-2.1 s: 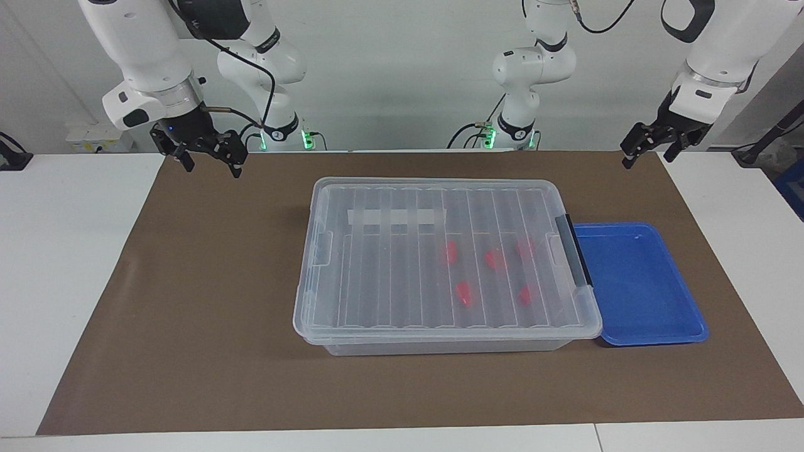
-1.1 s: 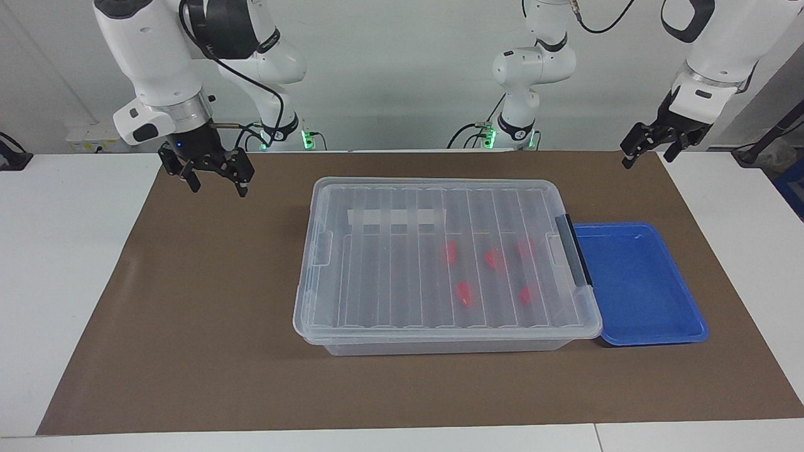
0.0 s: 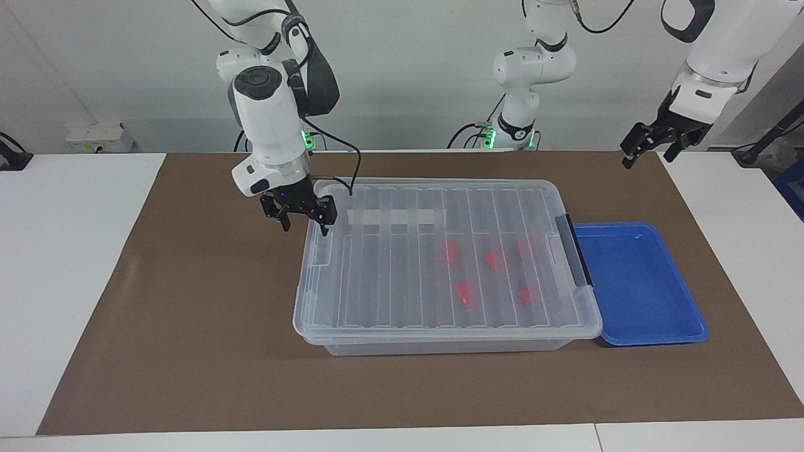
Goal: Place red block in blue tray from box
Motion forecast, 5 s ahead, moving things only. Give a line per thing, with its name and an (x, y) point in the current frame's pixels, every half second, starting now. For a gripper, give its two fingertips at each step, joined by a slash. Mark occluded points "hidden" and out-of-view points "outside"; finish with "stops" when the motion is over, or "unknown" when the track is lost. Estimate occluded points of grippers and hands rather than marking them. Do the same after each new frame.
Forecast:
clear plastic lid: (442, 256) (440, 256) (425, 256) (396, 256) (367, 256) (347, 256) (335, 256) stops
red block: (495, 260) (495, 260) (495, 260) (495, 260) (495, 260) (495, 260) (495, 260) (495, 260) (495, 260) (496, 261) (513, 251)
robot's left gripper: (629, 165)/(668, 159) (629, 165)/(668, 159) (629, 165)/(668, 159) (628, 165)/(667, 159) (616, 170)/(652, 162) (565, 205)/(591, 189) (519, 237)/(543, 219) (504, 255)/(528, 238) (479, 268)/(504, 252) (481, 267)/(502, 254) (490, 262)/(500, 256)
robot's right gripper: (289, 229)/(324, 233) (285, 231)/(320, 233) (263, 236)/(299, 235) (232, 236)/(272, 233) (202, 237)/(243, 232) (180, 238)/(222, 231) (171, 237)/(213, 231) (165, 237)/(207, 230) (171, 227)/(214, 223) (200, 198)/(244, 201) (198, 175)/(243, 178)

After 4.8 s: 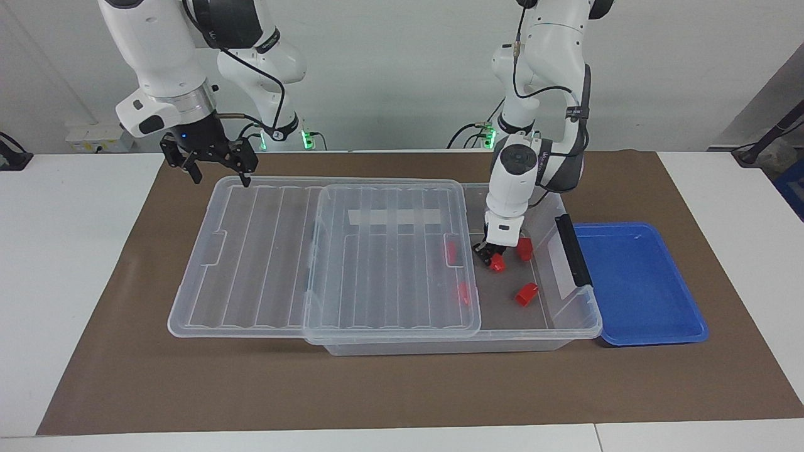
clear plastic lid: (329, 256) (329, 256) (329, 256) (329, 256) (329, 256) (329, 256) (332, 256) (353, 256) (390, 256) (422, 256) (439, 256)
red block: (496, 262) (549, 226) (626, 201) (669, 214) (650, 247) (632, 267) (627, 271) stops
robot's left gripper: (487, 265)/(497, 258) (521, 238)/(531, 231) (616, 188)/(628, 183) (660, 214)/(673, 212) (637, 249)/(649, 247) (621, 270)/(632, 268) (616, 271)/(636, 269) (635, 228)/(673, 224) (645, 161)/(689, 158) (610, 167)/(655, 167) (613, 167)/(657, 167)
robot's right gripper: (200, 180)/(246, 184) (197, 172)/(243, 176) (194, 186)/(226, 189) (187, 218)/(187, 218) (184, 235)/(184, 235) (188, 242)/(189, 242) (190, 242)/(191, 242) (213, 243)/(214, 243) (259, 239)/(259, 239) (291, 231)/(291, 231) (306, 229)/(306, 229)

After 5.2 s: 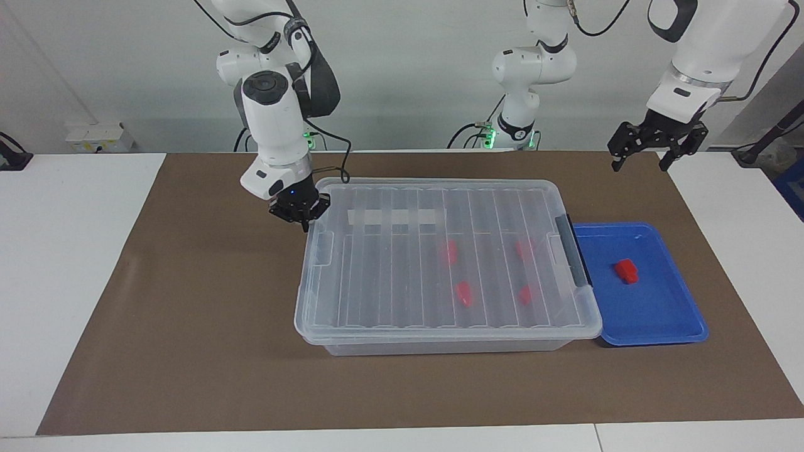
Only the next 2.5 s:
robot's left gripper: (618, 168)/(662, 167) (623, 170)/(667, 170) (613, 175)/(657, 175) (604, 175)/(648, 176) stops
robot's right gripper: (307, 229)/(307, 229) (294, 229)/(295, 229) (247, 212)/(269, 213) (217, 183)/(261, 186) (202, 174)/(248, 177) (203, 174)/(248, 177)

